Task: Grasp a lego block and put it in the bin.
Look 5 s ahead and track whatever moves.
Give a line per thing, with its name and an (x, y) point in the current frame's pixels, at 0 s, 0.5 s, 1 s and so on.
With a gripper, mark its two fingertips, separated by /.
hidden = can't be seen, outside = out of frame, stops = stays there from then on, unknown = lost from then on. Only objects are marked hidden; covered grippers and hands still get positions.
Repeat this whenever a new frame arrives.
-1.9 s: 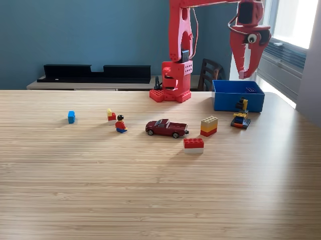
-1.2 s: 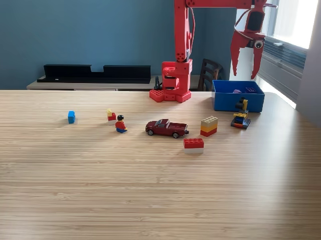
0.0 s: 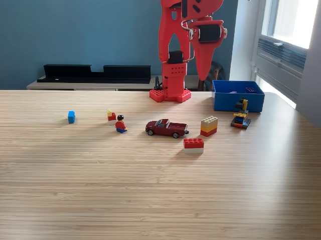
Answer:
tan, yellow and red lego stack: (209, 126) (209, 126) (209, 126) (209, 126) (209, 126) (211, 124) (214, 120) (221, 111) (238, 81) (246, 65) (241, 68)
gripper: (204, 81)/(204, 81) (199, 81)/(199, 81) (194, 84)/(194, 84) (193, 97)/(200, 101) (199, 109)/(216, 115) (201, 127)/(215, 135) (206, 134)/(209, 136) (216, 119)/(218, 121) (245, 70)/(249, 70) (240, 74)/(244, 74) (237, 75)/(252, 77)

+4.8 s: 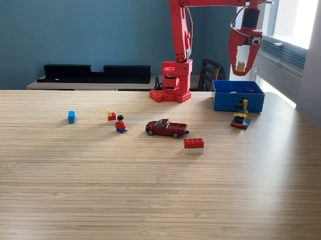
dark red toy pickup truck: (167, 128) (167, 128) (167, 128) (167, 128) (167, 128) (167, 128) (167, 128) (167, 127) (167, 127) (178, 111) (189, 95)
gripper: (237, 75)/(242, 75) (239, 76)/(242, 76) (222, 81)/(222, 81) (211, 82)/(211, 82) (207, 84)/(207, 84) (184, 100)/(185, 100) (165, 112)/(163, 117) (165, 120)/(163, 127) (164, 129)/(163, 136) (163, 132)/(160, 137) (187, 100)/(187, 103)

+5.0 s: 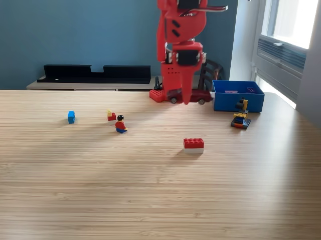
light purple lego brick: (231, 92) (231, 92) (231, 92) (230, 93) (225, 93) (222, 93) stops
dark red toy pickup truck: (189, 95) (208, 88) (228, 81) (244, 78) (245, 88) (246, 94) stops
gripper: (187, 100)/(187, 103) (242, 74)/(250, 74) (241, 79)/(250, 81) (237, 81)/(246, 83) (235, 81)/(250, 85) (244, 78)/(244, 78) (213, 85)/(213, 85) (208, 85)/(208, 85) (203, 91)/(203, 91) (195, 111)/(201, 113) (181, 126)/(183, 131)

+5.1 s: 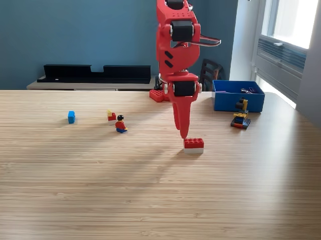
red and white lego block: (194, 145) (194, 145) (194, 145) (215, 116) (236, 86) (246, 72) (240, 82) (233, 92) stops
gripper: (181, 132)/(183, 138) (183, 146)/(185, 155) (192, 149)/(193, 153) (192, 144)/(192, 146) (230, 95)/(233, 96) (244, 76)/(248, 77) (235, 79)/(243, 81) (235, 77)/(236, 78) (226, 73)/(226, 74) (206, 76)/(206, 76) (204, 87)/(204, 87)

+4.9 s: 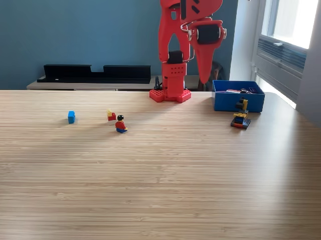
black and yellow lego vehicle: (241, 115) (241, 115) (241, 115) (241, 115) (242, 115) (246, 115) (251, 106) (253, 91) (243, 82) (233, 74) (225, 89)
gripper: (205, 84)/(205, 84) (201, 97)/(202, 98) (214, 101)/(231, 107) (229, 101)/(252, 105) (228, 121)/(248, 129) (240, 122)/(250, 126) (250, 107)/(258, 110) (255, 93)/(262, 96) (248, 76)/(256, 77) (229, 75)/(237, 77) (238, 72)/(244, 73)

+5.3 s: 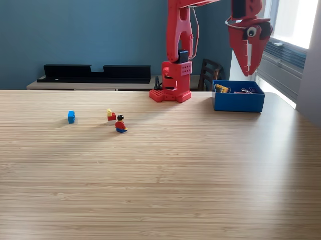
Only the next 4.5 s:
small blue lego block: (72, 117) (72, 117) (72, 117) (72, 117) (72, 117) (72, 117) (72, 117) (75, 117) (79, 115) (82, 107)
gripper: (249, 76)/(249, 76) (186, 96)/(186, 96) (185, 99)/(185, 99) (175, 104)/(175, 104) (108, 99)/(108, 99) (83, 97)/(77, 96) (86, 113)/(69, 112) (81, 121)/(66, 120) (80, 121)/(77, 121) (84, 104)/(82, 104)

